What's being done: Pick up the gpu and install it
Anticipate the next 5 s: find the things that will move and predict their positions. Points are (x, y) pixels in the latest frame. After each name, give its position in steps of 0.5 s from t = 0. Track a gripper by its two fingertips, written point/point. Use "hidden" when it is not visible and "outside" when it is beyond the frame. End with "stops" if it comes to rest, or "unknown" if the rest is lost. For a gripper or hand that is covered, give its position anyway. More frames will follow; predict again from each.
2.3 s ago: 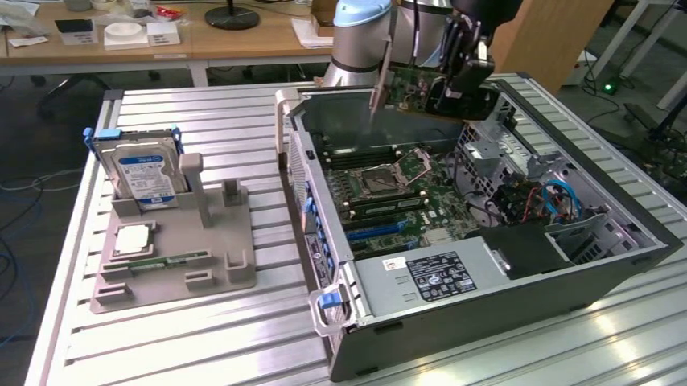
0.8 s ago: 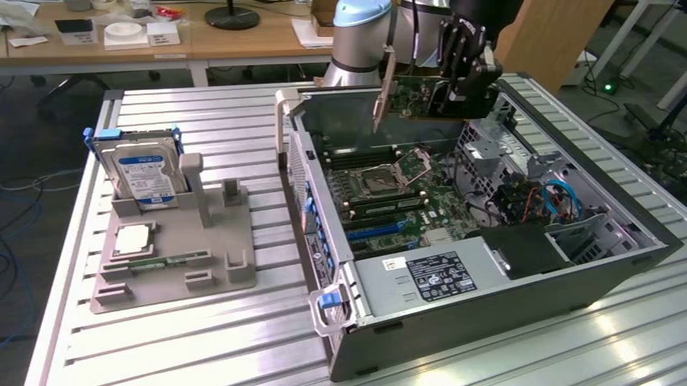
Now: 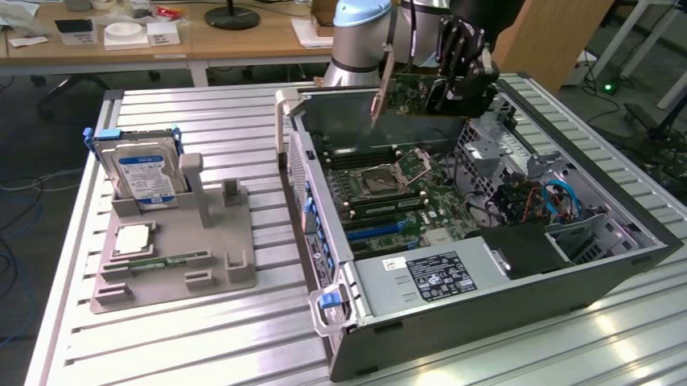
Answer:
graphics card: (435, 93) (437, 94) (437, 96) (437, 98) (436, 100) (434, 103) (432, 106) (431, 110) (430, 113) (428, 116) (428, 120)
gripper: (439, 100)/(443, 109) (441, 101)/(445, 109) (443, 102)/(447, 110) (442, 105)/(447, 114) (441, 107)/(446, 115) (440, 110)/(444, 119) (439, 114)/(444, 122) (435, 115)/(440, 124) (434, 118)/(438, 127) (432, 121)/(436, 130) (431, 126)/(436, 135)

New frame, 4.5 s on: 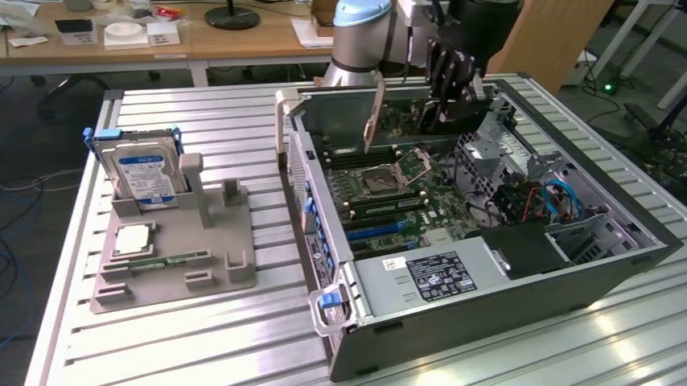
graphics card: (428, 116) (428, 120) (427, 125) (426, 128) (425, 130) (425, 134) (425, 138) (425, 142) (422, 143) (422, 147) (422, 151)
gripper: (432, 121)/(436, 130) (431, 126)/(436, 135) (431, 130)/(435, 139) (430, 132)/(434, 142) (429, 135)/(434, 144) (430, 139)/(434, 148) (430, 141)/(434, 150) (430, 145)/(435, 154) (427, 147)/(431, 156) (428, 151)/(433, 161) (426, 155)/(431, 164)

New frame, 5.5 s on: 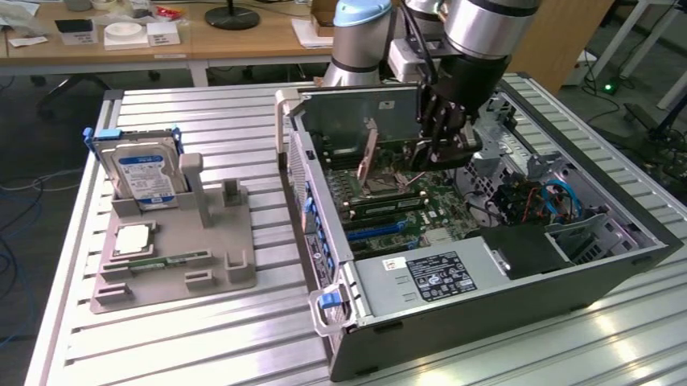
graphics card: (419, 154) (414, 159) (412, 163) (410, 168) (407, 172) (404, 176) (401, 180) (399, 182) (397, 185) (395, 188) (393, 191)
gripper: (423, 158)/(428, 167) (418, 162)/(423, 172) (415, 166)/(420, 176) (414, 171)/(419, 180) (411, 176)/(415, 185) (407, 180)/(412, 190) (407, 181)/(411, 191) (405, 183)/(409, 193) (403, 187)/(407, 196) (399, 191)/(403, 200) (396, 192)/(400, 202)

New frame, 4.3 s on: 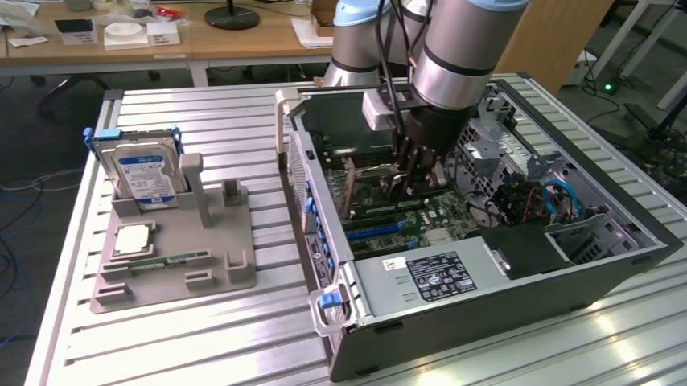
graphics card: (396, 187) (394, 190) (392, 193) (390, 196) (388, 198) (387, 200) (385, 202) (384, 204) (382, 206) (381, 209) (379, 211)
gripper: (400, 189)/(405, 199) (398, 191)/(402, 201) (395, 194)/(399, 203) (394, 197)/(398, 207) (392, 200)/(396, 210) (390, 203)/(394, 213) (390, 205)/(394, 215) (390, 206)/(394, 216) (387, 207)/(391, 217) (386, 210)/(390, 220) (383, 211)/(387, 221)

